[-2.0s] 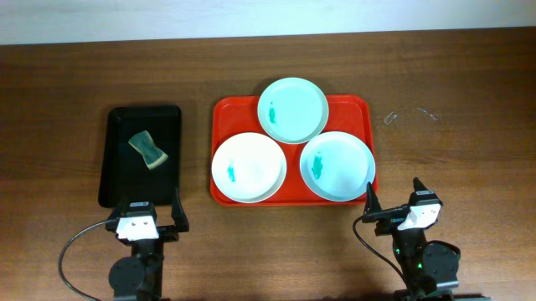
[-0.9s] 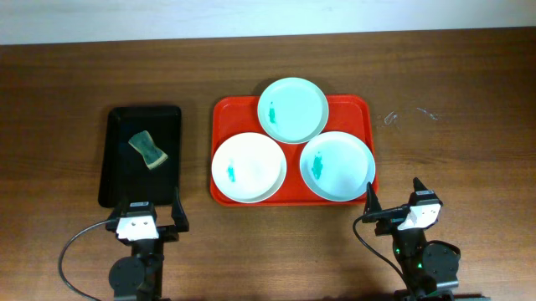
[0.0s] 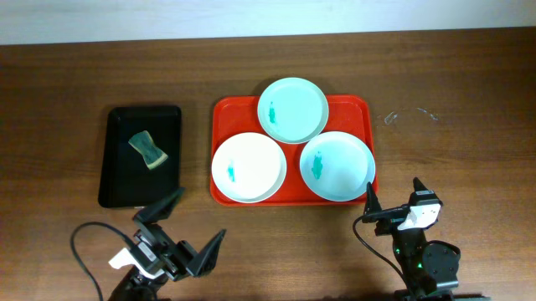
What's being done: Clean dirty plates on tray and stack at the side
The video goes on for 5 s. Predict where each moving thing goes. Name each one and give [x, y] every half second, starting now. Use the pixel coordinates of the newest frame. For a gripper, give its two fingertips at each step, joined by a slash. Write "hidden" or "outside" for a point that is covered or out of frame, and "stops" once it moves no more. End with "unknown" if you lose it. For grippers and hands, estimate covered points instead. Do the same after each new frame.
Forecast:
green and yellow sponge: [148, 150] [148, 150] [148, 150] [148, 150] [148, 150] [148, 150] [140, 145] [135, 140] [164, 153] [240, 156] [253, 169]
robot's left gripper: [182, 189]/[221, 227] [129, 136]/[179, 141] [124, 157]/[163, 139] [126, 152]/[159, 132] [133, 158]/[158, 139] [139, 158]/[155, 145] [145, 153]/[145, 153] [128, 129]/[128, 129] [149, 134]/[149, 134] [249, 161]/[249, 161] [252, 168]/[261, 167]

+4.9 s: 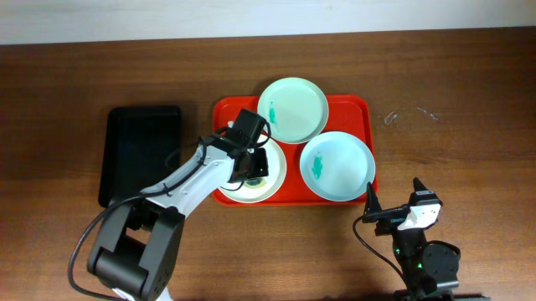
robot's left gripper: [255, 169]/[256, 169] [217, 162]/[254, 153] [156, 161]/[197, 145] [156, 161]/[197, 145] [156, 161]/[197, 145] [156, 161]/[197, 145] [156, 161]/[197, 145] [156, 161]/[197, 145] [156, 161]/[197, 145] [156, 161]/[197, 145] [165, 164]/[205, 148]
robot's right gripper: [370, 184]/[413, 179] [370, 184]/[413, 179] [353, 189]/[389, 173] [380, 196]/[416, 169] [329, 133]/[363, 127] [277, 151]/[296, 149] [280, 159]/[293, 156] [278, 163]/[291, 160] [279, 163]/[290, 160] [283, 161]/[290, 159] [285, 161]/[285, 161]

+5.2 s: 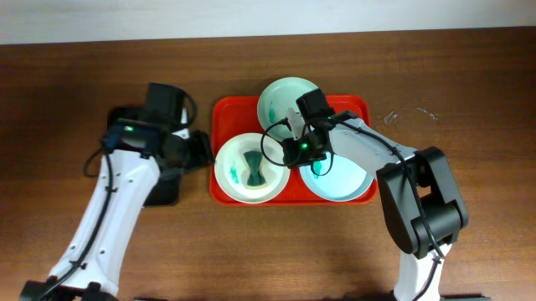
green and yellow sponge: [255, 169] [255, 169] [254, 164] [253, 159] [251, 153] [238, 159] [232, 163] [229, 166] [215, 165] [165, 150] [146, 153]
white plate: [252, 168] [252, 168] [252, 168] [251, 168] [251, 168] [250, 168] [250, 168] [249, 168] [250, 167] [259, 156] [258, 122]
robot's left gripper: [191, 163]/[213, 156] [243, 161]/[258, 159] [255, 173]/[259, 172] [228, 172]/[228, 172] [248, 149]/[248, 149] [237, 161]/[237, 161] [219, 161]/[219, 161] [240, 174]/[240, 174] [211, 168]/[211, 168] [158, 147]/[158, 147] [142, 152]/[142, 152]
robot's right gripper: [285, 161]/[285, 161] [285, 162]/[285, 162] [285, 162]/[285, 162] [285, 162]/[285, 162] [284, 163]/[284, 163] [284, 163]/[284, 163] [283, 163]/[284, 163] [284, 163]/[284, 163] [285, 165]/[285, 165] [290, 143]/[291, 143] [270, 108]/[270, 108]

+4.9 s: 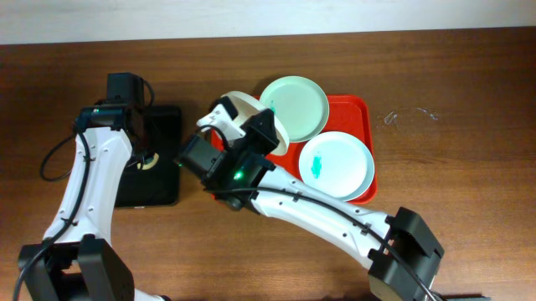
green and yellow sponge: [146, 153] [146, 153] [146, 153] [146, 153] [146, 151] [146, 151] [146, 151] [146, 151] [146, 151] [146, 151] [173, 145]
white plate: [255, 123] [267, 124] [279, 126] [387, 113] [421, 112] [416, 123] stops
pale green plate: [293, 109] [293, 109] [293, 109] [293, 109] [293, 109] [293, 109] [293, 109] [293, 109] [284, 117] [261, 137] [255, 141]
robot's right gripper: [271, 111]/[271, 111] [270, 112]/[271, 112] [321, 110]/[321, 110] [433, 124]/[433, 124] [454, 131]/[454, 131] [442, 117]/[468, 134] [331, 92]/[361, 87] [315, 105]/[335, 99] [318, 106]/[318, 106] [281, 132]/[289, 131] [282, 129]/[285, 128]

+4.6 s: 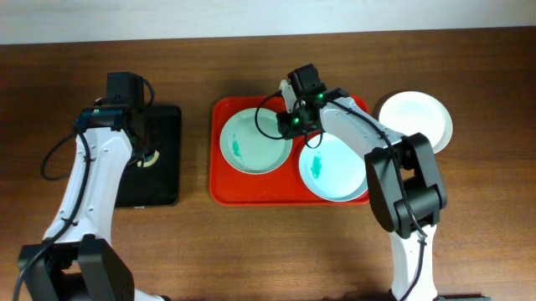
green and yellow sponge: [146, 151] [180, 143] [214, 135] [230, 139] [241, 145] [228, 147] [229, 154] [208, 148] [148, 146] stops
pale green plate: [256, 140] [255, 141] [254, 142] [252, 145] [249, 148] [249, 148] [249, 148] [250, 145] [265, 126] [269, 104] [308, 97]
robot's left gripper: [142, 149]/[142, 149] [150, 145]/[150, 145] [210, 132]/[210, 132] [253, 133]/[253, 133] [236, 149]/[236, 149] [234, 148]/[234, 148] [220, 158]/[220, 158] [204, 143]/[204, 143] [144, 147]/[144, 147] stops
robot's right gripper: [280, 129]/[287, 127] [283, 131]/[286, 130] [285, 137]/[286, 137] [285, 138]/[285, 138] [281, 141]/[281, 141] [281, 141]/[281, 141] [281, 141]/[281, 141] [281, 140]/[282, 140] [290, 106]/[290, 106] [270, 85]/[270, 85] [275, 97]/[275, 97]

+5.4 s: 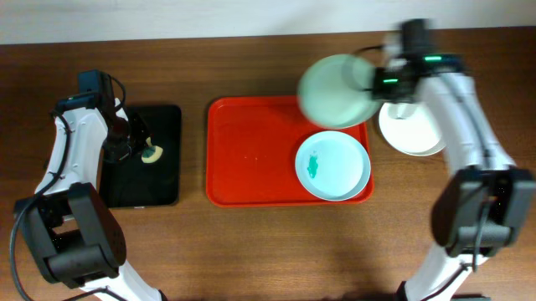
green and yellow sponge: [148, 147] [148, 147] [148, 147] [148, 147] [148, 147] [148, 147] [152, 146] [185, 144] [241, 147] [264, 149] [259, 153]
pale green plate: [338, 91] [417, 107] [416, 123] stops
light blue plate: [332, 166] [332, 166] [332, 166] [332, 166] [332, 166] [327, 166] [325, 166] [308, 162] [281, 152] [263, 154] [262, 153]
robot's left gripper: [147, 147]/[147, 147] [147, 146]/[147, 146] [147, 146]/[147, 146] [148, 146]/[148, 146] [148, 146]/[148, 146] [148, 146]/[148, 146] [150, 146]/[150, 146] [181, 143]/[181, 143] [254, 143]/[254, 143] [263, 149]/[263, 149] [263, 156]/[263, 156]
robot's right gripper: [384, 92]/[384, 93] [453, 129]/[453, 129] [427, 118]/[440, 131] [333, 124]/[365, 117] [341, 163]/[365, 152] [343, 170]/[366, 164] [344, 171]/[362, 169] [338, 156]/[340, 156] [311, 149]/[311, 149] [297, 151]/[297, 151] [297, 151]/[297, 151]

